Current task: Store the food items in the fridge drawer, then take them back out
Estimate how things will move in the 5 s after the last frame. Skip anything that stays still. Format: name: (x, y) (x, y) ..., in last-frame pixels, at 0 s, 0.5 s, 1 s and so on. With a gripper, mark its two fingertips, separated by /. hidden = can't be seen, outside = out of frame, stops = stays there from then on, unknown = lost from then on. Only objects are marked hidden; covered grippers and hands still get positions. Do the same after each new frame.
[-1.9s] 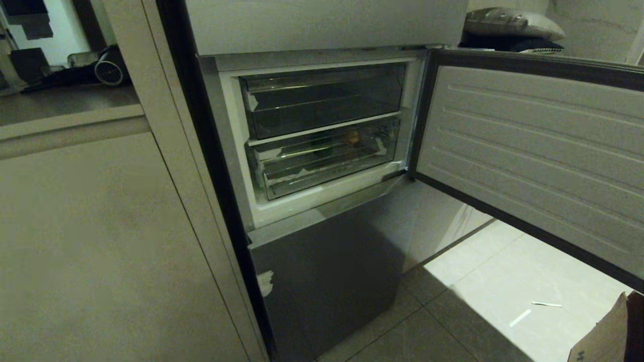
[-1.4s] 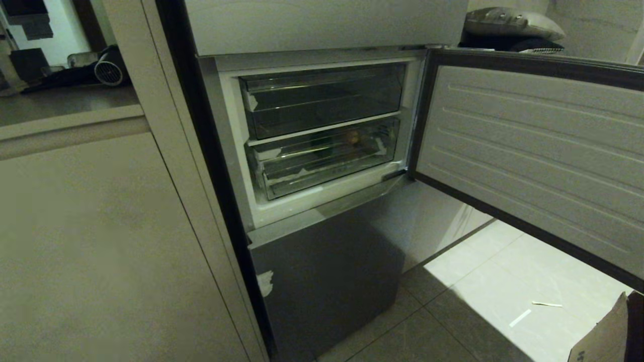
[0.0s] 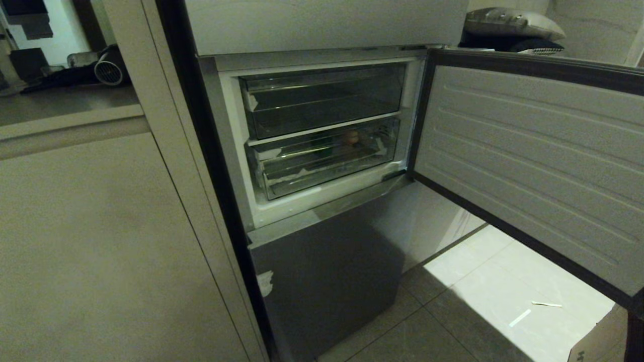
silver fridge door: (539, 161) (538, 170) (536, 179) (520, 184) (495, 186) (470, 189) (357, 160) (336, 151) (327, 141) stops
robot's right gripper: outside outside outside outside (578, 159)/(578, 159) (476, 140)/(477, 140) (397, 133)/(397, 133) (378, 132)/(379, 132) (375, 132)/(375, 132) (400, 129)/(401, 129) (504, 189)/(505, 189)

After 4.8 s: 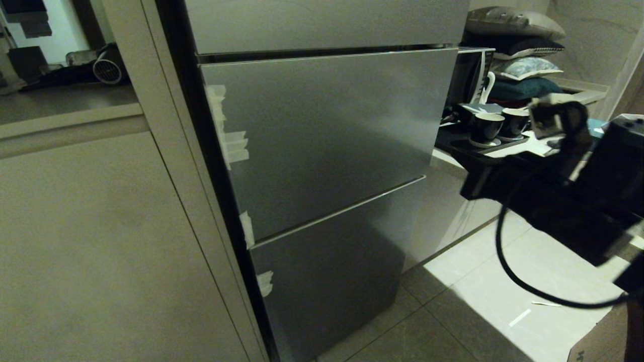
robot's left gripper: outside outside outside outside outside outside outside (94, 238)/(95, 238) (138, 149)/(139, 149) (181, 116)/(183, 116) (183, 104)/(185, 104)
robot's right gripper: (456, 147)/(457, 147) (580, 247)/(581, 246) outside outside outside stops

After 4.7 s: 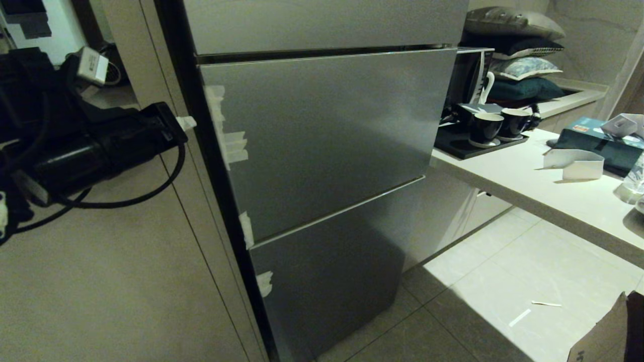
silver fridge door: (327, 141) (327, 141) (327, 141) (327, 141) (327, 141) (328, 141) (331, 144) (333, 147) (339, 153) (354, 162) (366, 167)
robot's left gripper: (184, 110)/(185, 109) (187, 105)/(188, 104) (205, 109)/(207, 108) (214, 113)/(216, 112) (218, 113)/(219, 112) (224, 112)/(225, 112) (231, 117)/(232, 116) (232, 119)/(233, 118) (250, 129)/(252, 128) (278, 137)/(280, 137) (298, 162)/(300, 161)

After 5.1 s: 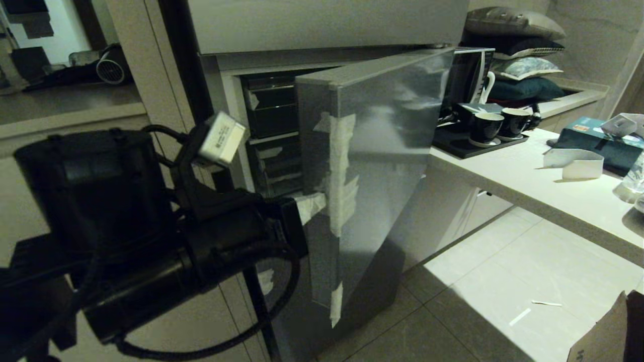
silver fridge door: (367, 168) (397, 185) (455, 191) (520, 195) (537, 188) (538, 183) stops
robot's left gripper: (305, 169)/(307, 168) (322, 169)/(324, 169) (315, 183)/(317, 183) (202, 163)/(204, 163) outside outside outside outside stops
robot's right gripper: outside outside outside outside outside outside outside outside outside outside (639, 258)/(640, 258)

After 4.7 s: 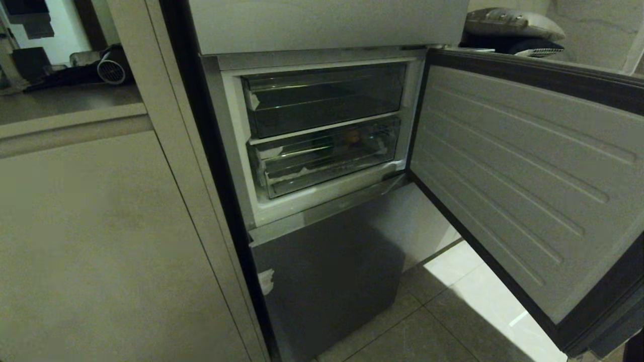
silver fridge door: (538, 180) (539, 177) (539, 174) (540, 168) (540, 163) (540, 162) (540, 162) (540, 162) (543, 162) (553, 162) (604, 182)
robot's right gripper: outside (639, 247)/(640, 247) outside outside outside outside (642, 348)/(643, 348) outside outside stops

